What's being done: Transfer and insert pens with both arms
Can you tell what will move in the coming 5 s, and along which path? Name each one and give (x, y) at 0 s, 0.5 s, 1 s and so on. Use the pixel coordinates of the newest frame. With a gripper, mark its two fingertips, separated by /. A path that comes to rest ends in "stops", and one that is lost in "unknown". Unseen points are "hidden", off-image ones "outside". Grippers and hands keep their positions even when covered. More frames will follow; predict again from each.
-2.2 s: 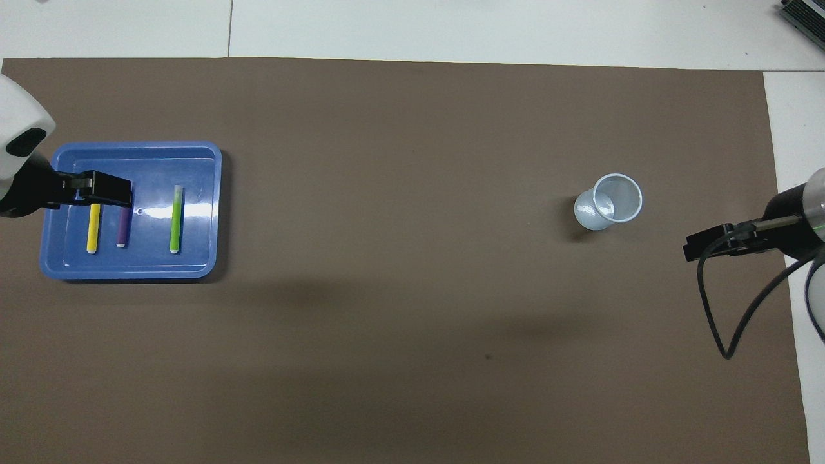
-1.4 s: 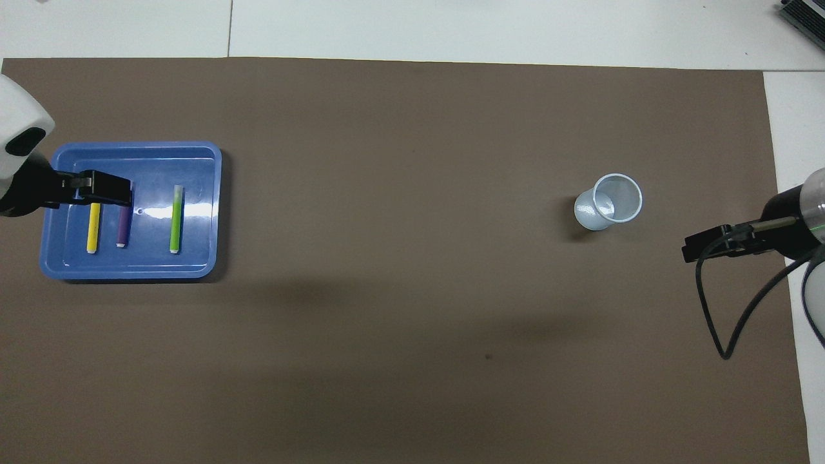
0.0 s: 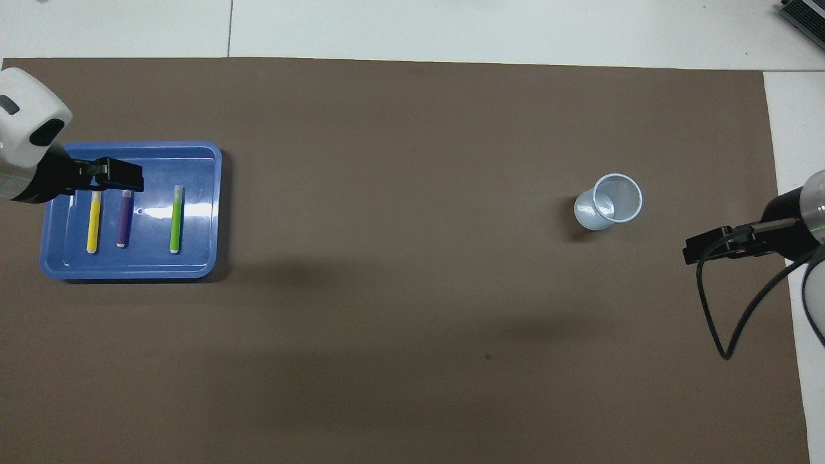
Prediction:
green pen: (177, 219) (177, 219) (177, 219) (177, 219) (177, 219) (177, 219) (174, 213) (169, 189) (211, 184) (264, 194) (355, 211)
robot's left gripper: (153, 176)/(94, 178) (156, 173)/(103, 176) (179, 192)/(132, 195) (186, 209)/(141, 211) (189, 212)/(148, 213) (187, 215)/(161, 215) (178, 212)/(170, 213) (169, 180)/(160, 182) (210, 170)/(203, 175) (260, 181)/(254, 190) (345, 201)/(341, 211)
robot's right gripper: (750, 250)/(689, 256) (750, 250)/(689, 256) (750, 251)/(689, 257) (749, 251)/(688, 258) (749, 252)/(688, 258) (750, 253)/(688, 259) (750, 253)/(689, 259) (747, 257)/(687, 263) (725, 254)/(668, 259) (684, 251)/(640, 244) (611, 235)/(576, 206)

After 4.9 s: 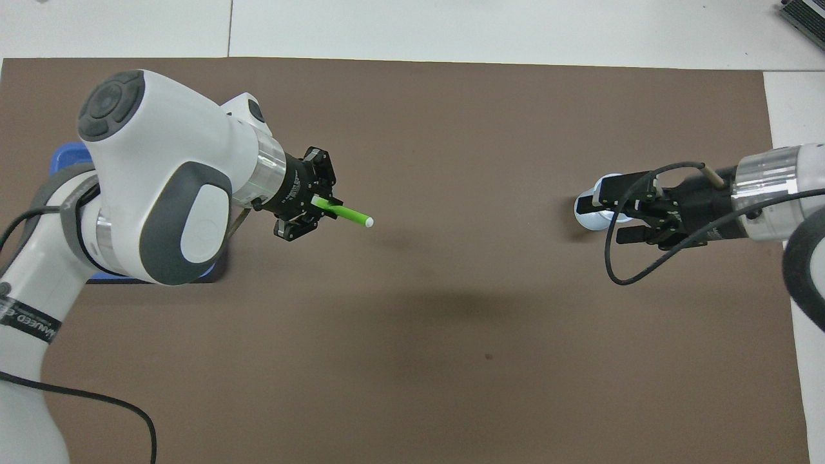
green pen: (343, 211) (407, 220) (458, 224) (510, 222) (515, 216) (518, 218) (520, 220) (521, 220) (518, 220) (534, 217) (609, 220)
robot's left gripper: (335, 201)/(331, 211) (406, 214)/(404, 224) (469, 217)/(468, 228) (494, 214)/(494, 225) (498, 209)/(499, 220) (500, 211)/(502, 222) (504, 212)/(505, 223) (504, 212)/(506, 222) (504, 207)/(508, 249) (451, 185)/(457, 237) (324, 144)/(323, 208)
robot's right gripper: (619, 237)/(584, 209) (561, 230)/(524, 199) (548, 233)/(510, 212) (546, 230)/(512, 210) (544, 227)/(524, 215) (540, 225)/(524, 216) (538, 223)/(525, 215) (534, 220)/(526, 216) (534, 220)/(526, 216) (559, 214)/(551, 211) (627, 217)/(617, 217)

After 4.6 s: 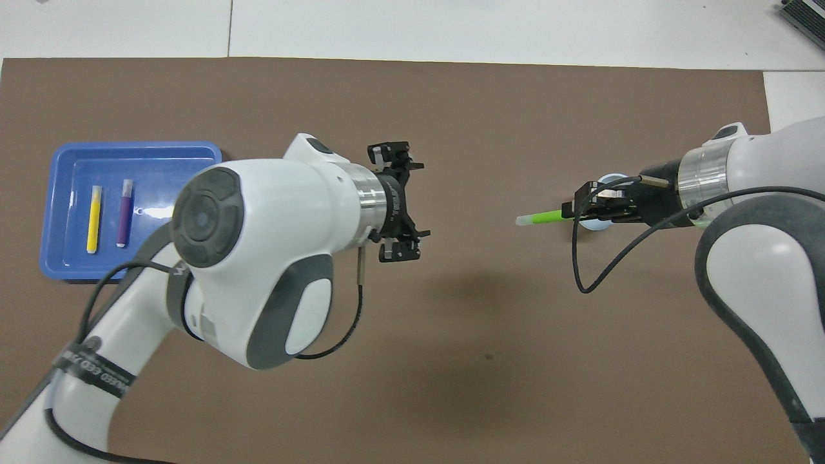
green pen: (545, 217) (624, 221) (647, 205) (646, 196) (632, 191) (622, 190) (623, 195) (613, 200) (605, 204) stops
robot's left gripper: (423, 170)/(431, 228) (310, 145)/(305, 209) (252, 155)/(225, 212) (198, 175)/(151, 214) (157, 191)/(98, 213) (147, 198)/(85, 217) (141, 209)/(79, 228) (141, 212)/(78, 231) (127, 215)/(62, 227) (110, 215)/(40, 216) (112, 207)/(46, 208)
robot's right gripper: (569, 214)/(560, 212) (643, 217)/(633, 218) (669, 202)/(659, 204) (664, 184)/(653, 186) (649, 180)/(639, 183) (661, 177)/(625, 185) (711, 181)/(656, 191) (764, 196)/(703, 203) (741, 202)/(680, 208) stops

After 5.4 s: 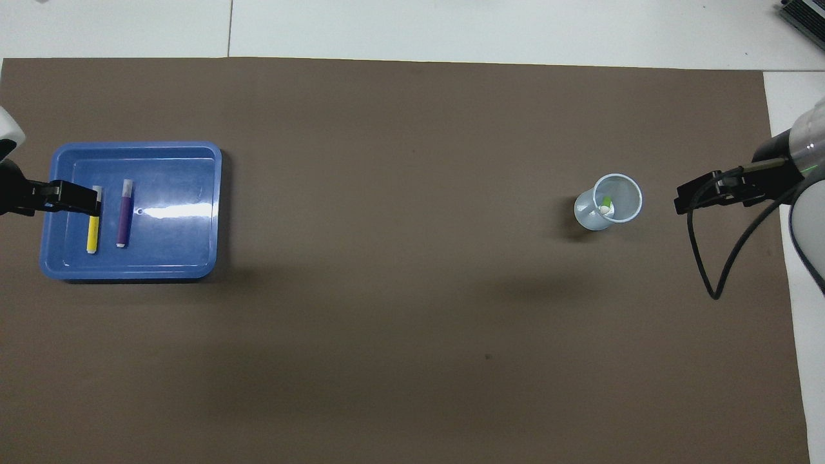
purple pen: (125, 214) (125, 214) (125, 214) (125, 214) (125, 214) (125, 214) (130, 213) (131, 210) (146, 197) (175, 188) (214, 197)
robot's left gripper: (93, 206)/(32, 206) (113, 210)/(59, 211) (119, 211)/(69, 209) (144, 215)/(99, 213) (151, 210)/(108, 208) (150, 209)/(114, 208) (144, 209)/(122, 208) (134, 204)/(126, 204) (150, 177)/(142, 179) (178, 178)/(171, 182) (210, 186)/(203, 192)
robot's right gripper: (740, 201)/(680, 207) (740, 201)/(679, 207) (739, 201)/(679, 207) (739, 201)/(679, 207) (739, 201)/(679, 207) (739, 201)/(679, 207) (738, 201)/(678, 207) (738, 202)/(678, 208) (737, 202)/(677, 208) (724, 206)/(667, 211) (679, 209)/(633, 203)

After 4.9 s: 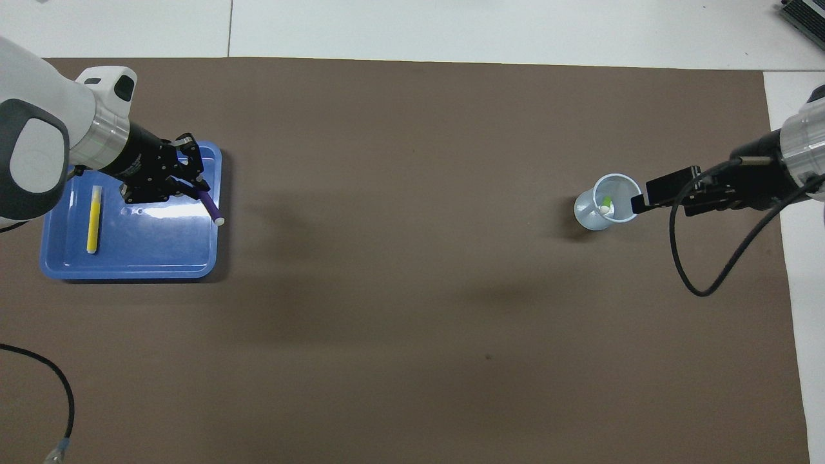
purple pen: (204, 196) (286, 202) (361, 201) (424, 201) (486, 199) (518, 189) (521, 182) (526, 186) (534, 190) stops
robot's left gripper: (204, 185)/(196, 191) (286, 194)/(281, 203) (353, 192)/(351, 202) (423, 195)/(422, 206) (484, 192)/(486, 203) (512, 184)/(515, 195) (507, 174)/(510, 185) (512, 179)/(515, 190) (524, 189)/(526, 200) stops
robot's right gripper: (685, 211)/(638, 208) (626, 201)/(590, 177) (593, 200)/(559, 171) (552, 189)/(516, 158) (553, 188)/(516, 166) (545, 185)/(520, 170) (551, 187)/(530, 175) (555, 186)/(535, 174) (563, 183)/(544, 172) (561, 181)/(549, 175) (558, 180)/(551, 176)

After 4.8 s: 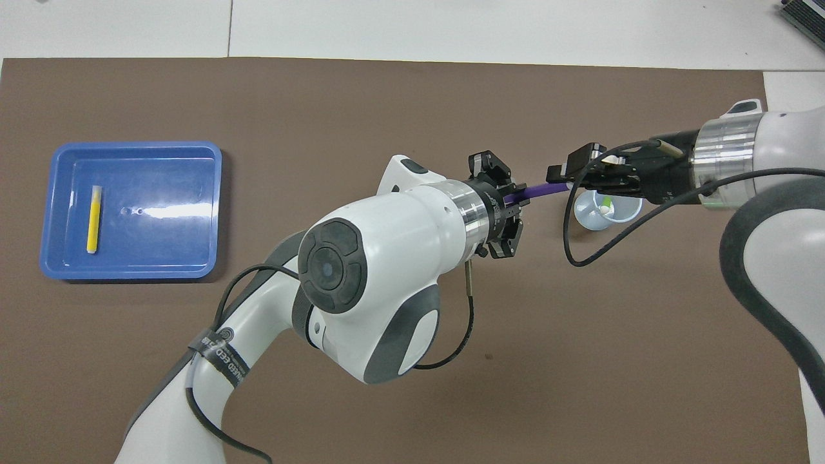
purple pen: (536, 192) (536, 192) (536, 190) (536, 191) (544, 196) (578, 199) (625, 200) (659, 201) (641, 187) (631, 189) (610, 193)
robot's left gripper: (521, 185)/(523, 197) (520, 186)/(523, 197) (521, 185)/(524, 196) (521, 184)/(524, 197) (506, 162)/(519, 220) (429, 110)/(452, 170) (332, 107)/(341, 164) (276, 135)/(260, 187) (183, 173)/(143, 205) (141, 194)/(89, 203) (108, 212)/(55, 204)
robot's right gripper: (559, 179)/(551, 176) (558, 180)/(551, 176) (559, 178)/(552, 175) (560, 178)/(552, 174) (569, 181)/(561, 178) (610, 180)/(601, 178) (671, 181)/(661, 182) (669, 176)/(660, 178) (653, 171)/(644, 173) (646, 174)/(629, 176) (680, 168)/(632, 175)

